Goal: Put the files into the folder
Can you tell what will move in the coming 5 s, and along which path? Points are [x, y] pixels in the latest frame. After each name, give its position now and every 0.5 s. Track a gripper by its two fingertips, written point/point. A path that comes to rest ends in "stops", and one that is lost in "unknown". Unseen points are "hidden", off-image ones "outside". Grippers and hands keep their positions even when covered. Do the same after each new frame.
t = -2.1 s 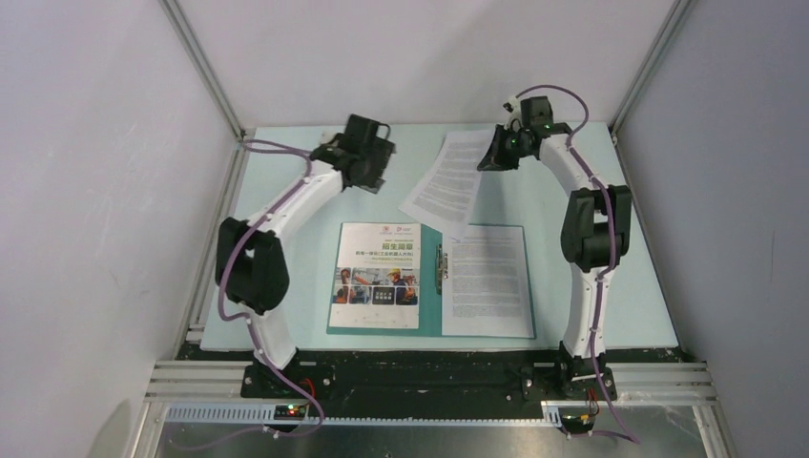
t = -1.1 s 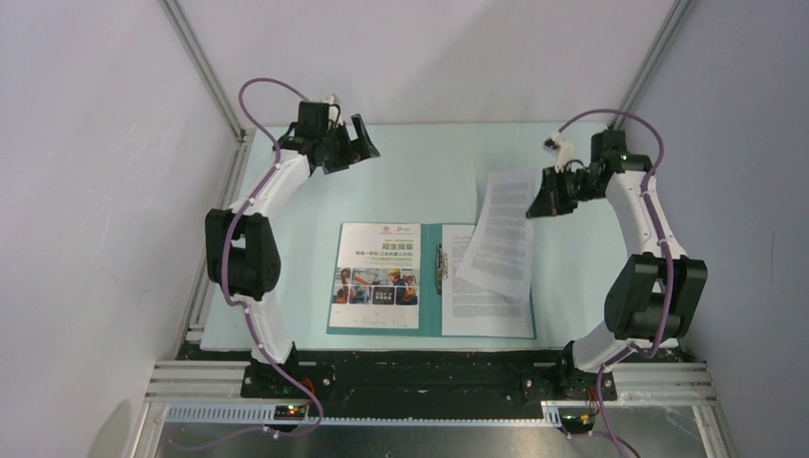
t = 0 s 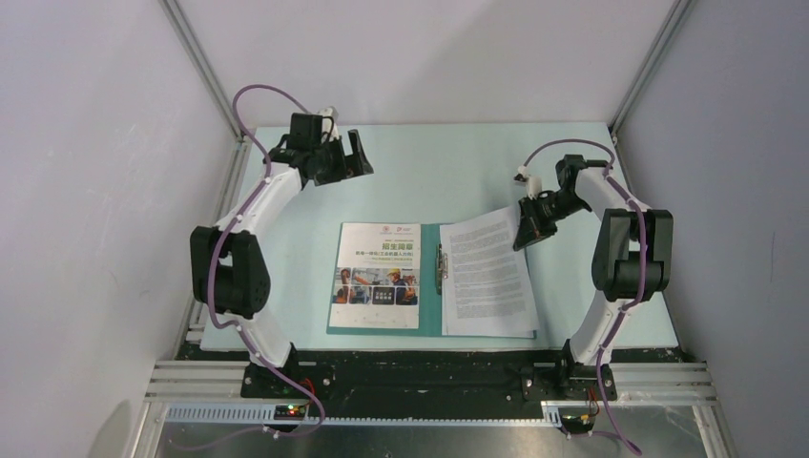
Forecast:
robot's left gripper: [340, 178]/[370, 170] [338, 183]/[368, 175] [338, 183]/[368, 175] [338, 183]/[368, 175] [338, 183]/[368, 175] [338, 191]/[369, 185] [384, 205]/[408, 209] [415, 232]/[436, 234] [429, 236]/[448, 236] [439, 239]/[455, 239] [440, 245]/[455, 244]
robot's right gripper: [514, 248]/[514, 248] [511, 253]/[511, 253] [511, 252]/[511, 252] [510, 256]/[510, 256] [499, 256]/[524, 257] [510, 247]/[540, 241] [503, 237]/[507, 236] [491, 257]/[491, 257] [488, 268]/[488, 268] stops

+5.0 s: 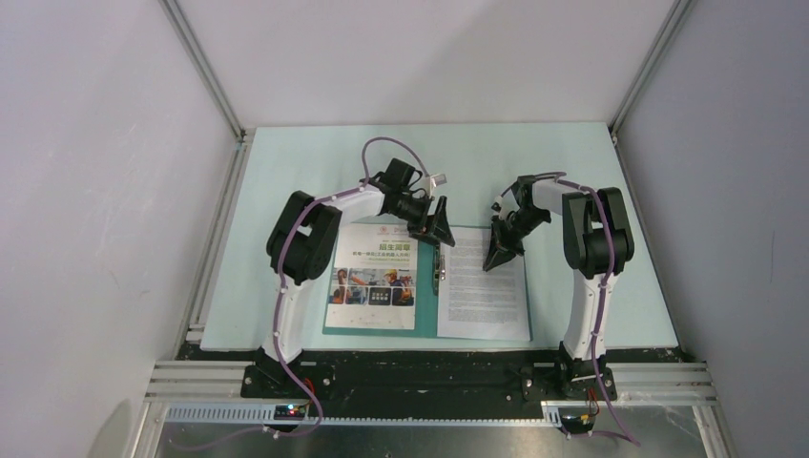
robot's left gripper: [440, 245]/[455, 244] [444, 248]/[457, 249] [444, 260]/[458, 261] [438, 250]/[456, 257] [419, 231]/[435, 230] [428, 258]/[436, 256] [434, 259]/[438, 258] [435, 258]/[436, 258] [435, 256]/[436, 256] [436, 260]/[440, 259] [435, 248]/[438, 247]
robot's right gripper: [485, 269]/[485, 269] [485, 269]/[485, 269] [486, 265]/[486, 265] [488, 252]/[492, 253] [474, 241]/[492, 243] [465, 269]/[483, 272] [454, 273]/[467, 276] [443, 277]/[455, 280] [435, 266]/[446, 270] stops

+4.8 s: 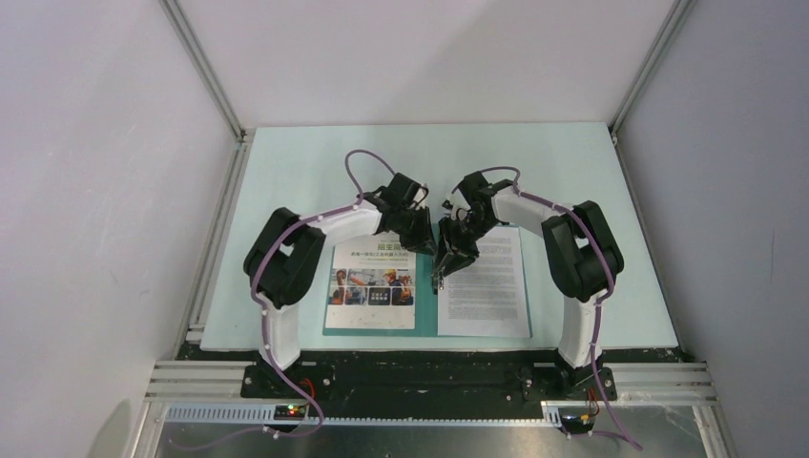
robot's right gripper: [434, 271]/[443, 274] [434, 270]/[443, 274] [434, 271]/[443, 274] [432, 273]/[440, 276] [430, 275]/[435, 277] [433, 280]/[436, 282] [437, 291]/[439, 291] [443, 298]/[445, 298] [442, 281]/[447, 282] [442, 255]/[448, 258] [441, 243]/[446, 245]

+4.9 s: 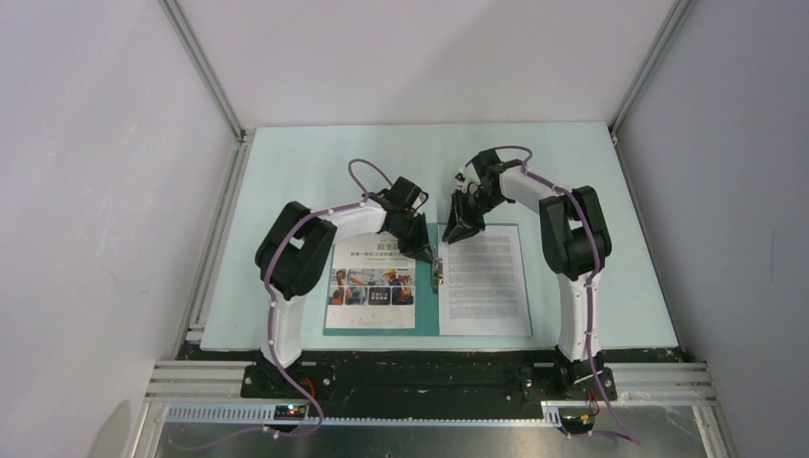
robot's right gripper: [443, 241]/[448, 242] [434, 252]/[438, 254] [434, 255]/[439, 257] [439, 242]/[443, 244] [431, 247]/[436, 249] [430, 256]/[434, 258] [427, 266]/[433, 269] [429, 273]/[434, 276] [426, 270]/[431, 273] [429, 273]/[434, 275] [429, 276]/[433, 278]

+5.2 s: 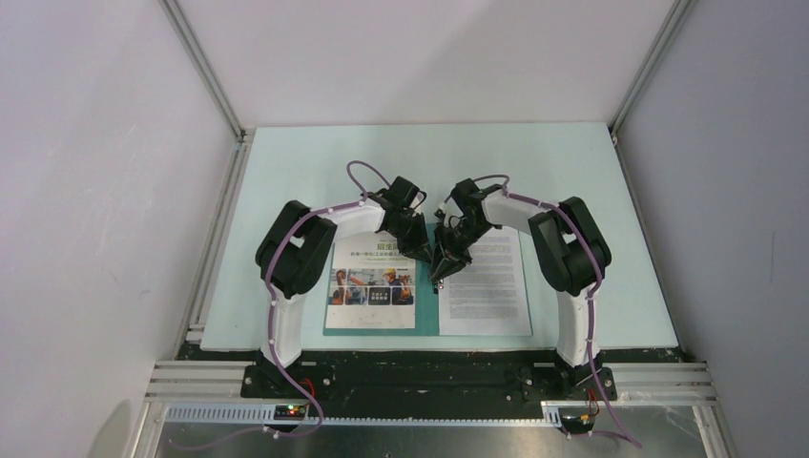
robot's left gripper: [431, 260]/[433, 259] [431, 260]/[433, 259] [431, 260]/[432, 259] [431, 260]/[432, 259] [431, 260]/[433, 260] [431, 259]/[432, 259] [424, 252]/[437, 247] [345, 217]/[371, 210] [302, 277]/[329, 266] [289, 263]/[317, 252] [288, 265]/[316, 252]
robot's right gripper: [430, 278]/[434, 280] [434, 284]/[436, 285] [437, 289]/[437, 289] [438, 291]/[438, 291] [440, 293]/[440, 293] [436, 290]/[437, 291] [442, 268]/[447, 271] [479, 244]/[492, 246] [458, 260]/[476, 251] [427, 286]/[438, 276] [431, 288]/[440, 280]

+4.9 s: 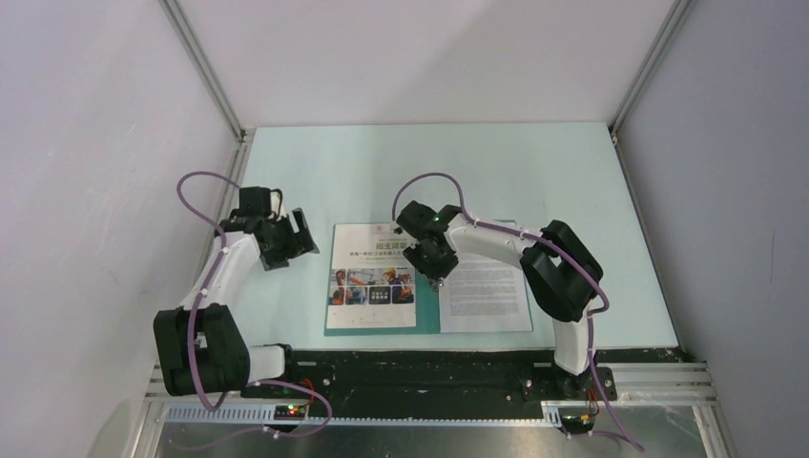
white printed sheet: [482, 277] [482, 277] [482, 277] [478, 268] [485, 243] [482, 235] [483, 228] [482, 230] [432, 223] [413, 230] [411, 229]
teal clip folder with brochure: [427, 277] [427, 277] [427, 277] [425, 279] [434, 254] [432, 247] [434, 242] [434, 235] [395, 219] [386, 224] [401, 224]
robot's left gripper: [288, 263]/[316, 251] [289, 270]/[317, 257] [290, 270]/[317, 256] [290, 278]/[317, 262] [297, 296]/[324, 277] [324, 306]/[345, 282] [351, 286]/[360, 273] [364, 259]/[364, 259] [328, 227]/[328, 227] [325, 201]/[348, 198] [414, 188]/[439, 194]
robot's right gripper: [432, 285]/[442, 277] [429, 292]/[437, 285] [432, 290]/[439, 285] [437, 288]/[440, 286] [444, 258]/[446, 257] [436, 252]/[438, 252] [438, 250]/[438, 250] [425, 237]/[452, 243] [459, 207]/[488, 205] [483, 226]/[512, 227] [498, 225]/[526, 231]

